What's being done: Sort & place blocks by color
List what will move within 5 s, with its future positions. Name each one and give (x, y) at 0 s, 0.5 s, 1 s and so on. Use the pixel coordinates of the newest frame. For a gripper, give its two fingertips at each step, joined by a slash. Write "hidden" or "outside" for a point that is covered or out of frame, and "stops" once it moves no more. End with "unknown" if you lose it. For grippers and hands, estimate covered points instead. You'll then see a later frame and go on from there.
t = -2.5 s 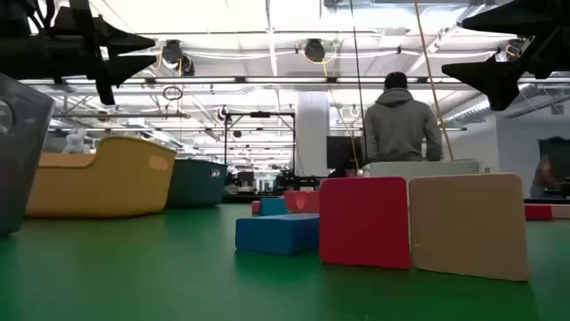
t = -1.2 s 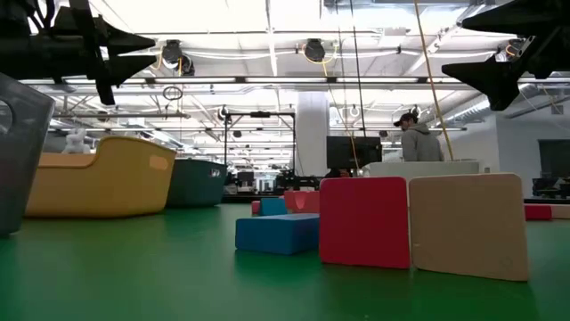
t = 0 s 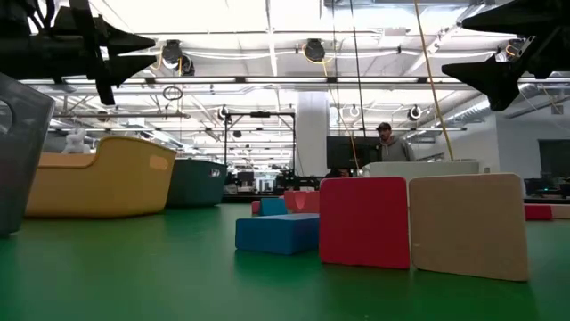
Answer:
robot's right gripper: (464, 33)/(445, 71) (464, 21)/(445, 64) outside/(444, 27) outside/(437, 1) outside outside outside outside (401, 104)/(415, 124) (467, 165)/(479, 174) (475, 190)/(485, 193)

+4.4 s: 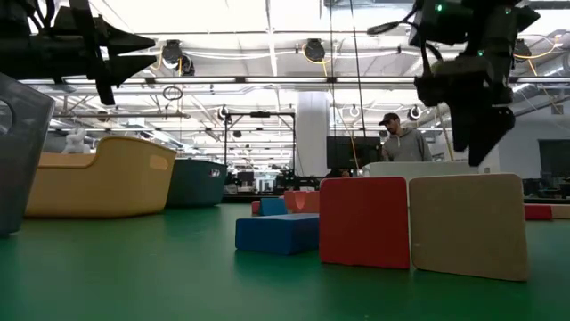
long tan wooden block: (538, 211) (538, 211) (538, 211) (538, 211) (467, 175) (393, 133) (362, 110) (371, 115) (407, 141) hidden hidden
robot's right gripper: (459, 154)/(472, 166) (477, 184)/(488, 190) (486, 210)/(491, 205) (473, 214)/(476, 213) (423, 176)/(429, 180) (353, 102)/(357, 109) (345, 92)/(349, 98) (357, 90)/(361, 94) (391, 129)/(396, 129) (403, 151)/(410, 150) (378, 103)/(387, 111)

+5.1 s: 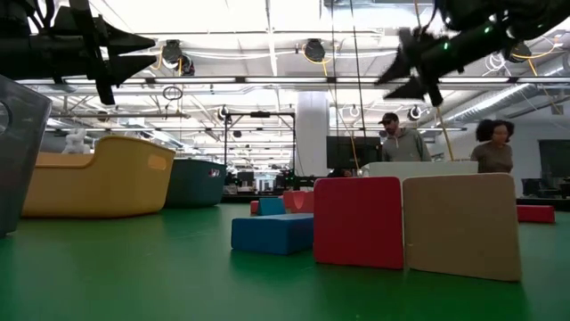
robot's left gripper: (157, 56)/(155, 42) (155, 51)/(153, 36) (148, 30)/(143, 13) outside outside outside outside outside outside outside outside
robot's right gripper: (374, 81)/(381, 92) outside/(377, 19) (362, 13)/(364, 40) (327, 2)/(329, 34) outside outside (241, 19)/(260, 52) (232, 38)/(251, 71) (223, 55)/(249, 98) (282, 86)/(309, 110) (292, 100)/(319, 119)

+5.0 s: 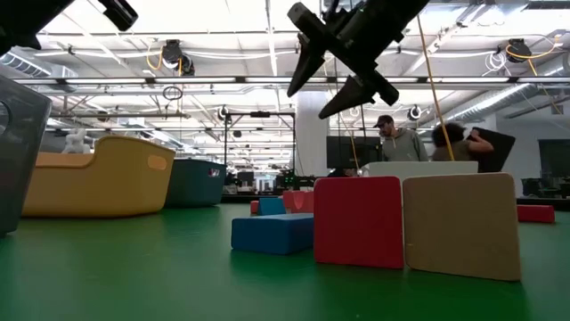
orange arch block: (308, 202) (308, 202) (308, 202) (308, 202) (308, 202) (315, 199) (310, 167) (298, 91) (283, 73) (268, 58) (257, 56)
robot's left gripper: outside outside outside outside outside outside outside outside outside outside (213, 12)/outside
robot's right gripper: (292, 100)/(319, 119) (304, 119)/(337, 141) (299, 162)/(334, 181) (299, 165)/(333, 182) (294, 208)/(330, 220) (329, 217)/(343, 218) (319, 161)/(331, 166) (297, 85)/(307, 95) (286, 75)/(296, 86) (266, 56)/(274, 68) (259, 57)/(266, 68)

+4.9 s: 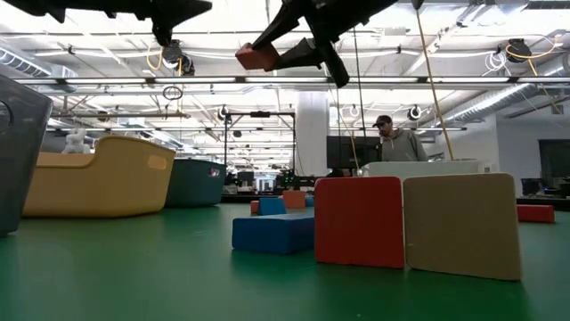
orange arch block: (257, 57) (256, 53) (257, 54) (255, 50) (254, 44) (252, 38) (253, 36) (253, 38) (252, 43) (250, 48) (234, 86)
robot's left gripper: (212, 5)/outside (225, 54)/(227, 40) (228, 38)/(228, 37) (234, 58)/(239, 27) (244, 62)/(250, 29) (242, 66)/(249, 34) (248, 67)/(255, 35) (255, 63)/(259, 34) (257, 52)/(258, 47) (254, 52)/(255, 48) (241, 108)/(243, 105)
robot's right gripper: (258, 54)/(265, 65) (256, 51)/(263, 61) (257, 53)/(263, 61) (257, 54)/(263, 61) (254, 49)/(260, 57) (254, 39)/(260, 45) (254, 37)/(260, 43) (254, 38)/(260, 45) (256, 47)/(263, 53) (268, 75)/(278, 88) (321, 92)/(332, 104)

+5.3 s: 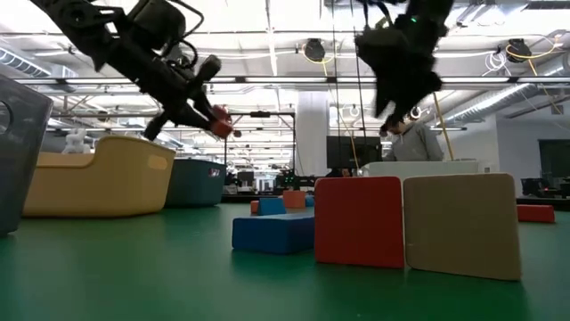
orange arch block: (220, 122) (173, 131) (163, 137) hidden hidden hidden hidden hidden hidden hidden hidden
flat red rectangular block: (530, 213) (530, 213) (530, 213) (526, 213) (515, 213) (506, 213) (509, 213) (454, 194) (379, 140) (328, 83) (321, 68)
robot's left gripper: (221, 127)/(223, 124) (161, 147)/(164, 145) (158, 148)/(173, 141) (181, 131)/(198, 118) (204, 107)/(216, 88) (206, 102)/(218, 83) (212, 89)/(222, 68) (216, 81)/(225, 58) (225, 66)/(231, 36) (251, 62)/(255, 29) (258, 54)/(260, 20)
robot's right gripper: (380, 119)/(393, 126) (446, 158)/(462, 167) (485, 184)/(502, 189) (503, 197)/(522, 203) (485, 184)/(506, 193) (468, 194)/(487, 201) (481, 217)/(492, 222) (470, 211)/(472, 213) (347, 116)/(349, 122) (321, 72)/(323, 77) (318, 72)/(320, 76)

